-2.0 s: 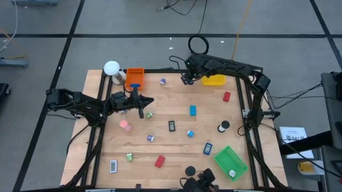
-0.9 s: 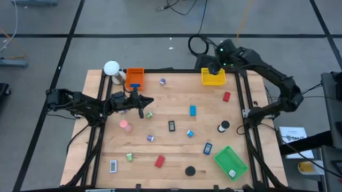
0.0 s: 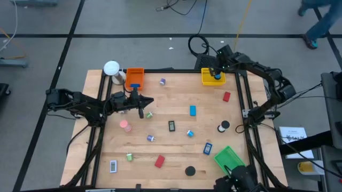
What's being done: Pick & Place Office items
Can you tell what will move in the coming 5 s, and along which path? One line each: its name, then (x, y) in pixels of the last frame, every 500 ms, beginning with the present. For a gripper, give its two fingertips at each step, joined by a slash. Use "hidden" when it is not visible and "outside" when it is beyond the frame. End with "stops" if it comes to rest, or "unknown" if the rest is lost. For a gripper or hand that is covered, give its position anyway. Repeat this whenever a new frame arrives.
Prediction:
robot's left gripper: (154, 99)/(154, 100) (154, 99)/(154, 100) (154, 99)/(154, 100) (154, 99)/(154, 100) (154, 99)/(154, 100) (154, 99)/(154, 100) (154, 99)/(154, 100) (154, 99)/(154, 100) (158, 99)/(158, 100) (161, 105)/(161, 106) (159, 110)/(159, 111)
robot's right gripper: (215, 70)/(220, 68) (214, 71)/(220, 69) (214, 72)/(220, 69) (215, 69)/(222, 67) (218, 64)/(224, 62) (206, 71)/(208, 69) (203, 79)/(203, 79) (202, 80)/(202, 80) (202, 81)/(202, 80) (202, 82)/(202, 82) (197, 88)/(197, 88)

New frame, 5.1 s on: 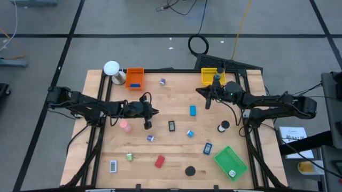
robot's left gripper: (159, 111)/(159, 112) (162, 119)/(162, 121) (170, 123)/(170, 130) (174, 122)/(174, 133) (165, 114)/(167, 121) (168, 115)/(170, 122) (167, 112)/(170, 119) (168, 112)/(170, 119) (168, 111)/(170, 117) (165, 107)/(167, 112) (153, 95)/(156, 99)

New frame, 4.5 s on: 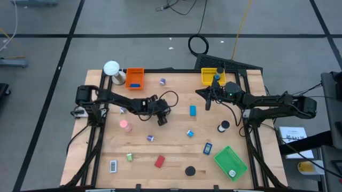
robot's left gripper: (165, 107)/(167, 112) (153, 95)/(156, 99) (153, 97)/(156, 101) (153, 96)/(157, 102) (153, 99)/(156, 103) (150, 94)/(152, 98) (135, 77)/(136, 82) (134, 76)/(134, 81) (136, 80)/(136, 84) stops

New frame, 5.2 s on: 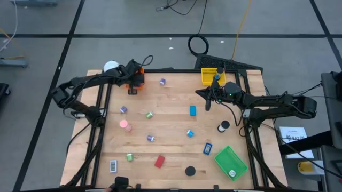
purple thread spool: (151, 138) (151, 138) (151, 138) (151, 138) (151, 138) (151, 138) (151, 138) (158, 137) (168, 127) (170, 121) (172, 114)
robot's left gripper: (138, 80)/(138, 80) (141, 73)/(141, 73) (154, 92)/(154, 92) (157, 104)/(158, 104) (154, 116)/(155, 118) (152, 129)/(151, 137) (152, 134)/(150, 142) (159, 134)/(158, 138) (170, 125)/(169, 130) (175, 115)/(174, 119) (174, 112)/(174, 116)
robot's right gripper: (195, 91)/(195, 91) (195, 91)/(195, 91) (195, 91)/(195, 91) (195, 91)/(195, 91) (195, 91)/(195, 91) (195, 91)/(195, 91) (195, 91)/(195, 91) (195, 91)/(195, 91) (195, 90)/(195, 90) (186, 103)/(186, 103) (180, 110)/(180, 106)

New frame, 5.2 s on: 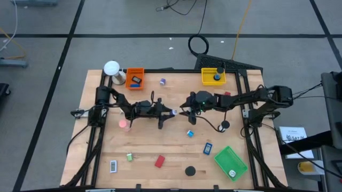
purple thread spool: (173, 112) (173, 113) (173, 113) (175, 112) (177, 112) (184, 113) (186, 111) hidden hidden hidden hidden
robot's left gripper: (174, 111)/(174, 116) (174, 112)/(174, 116) (174, 112)/(174, 116) (174, 112)/(174, 116) (173, 111)/(173, 120) (171, 110)/(172, 119) (171, 112)/(171, 120) (169, 110)/(169, 111) (158, 108)/(158, 109) stops
robot's right gripper: (179, 113)/(179, 107) (175, 114)/(175, 107) (175, 113)/(175, 110) (175, 112)/(175, 111) (179, 112)/(179, 111) (184, 113)/(185, 112) (185, 111)/(186, 107) (183, 107)/(186, 100) (182, 101)/(183, 101) (185, 102)/(185, 100) (185, 111)/(186, 104)

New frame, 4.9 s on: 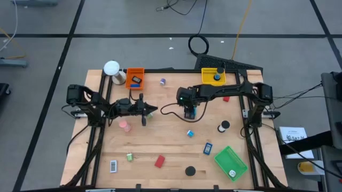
robot's right gripper: (185, 110)/(186, 104) (184, 113)/(184, 105) (185, 115)/(185, 108) (185, 115)/(185, 109) (185, 114)/(185, 110) (197, 125)/(199, 121) (214, 141)/(217, 137) (224, 154)/(227, 150) (233, 166)/(236, 163) (235, 169)/(239, 166) (236, 171)/(240, 167)

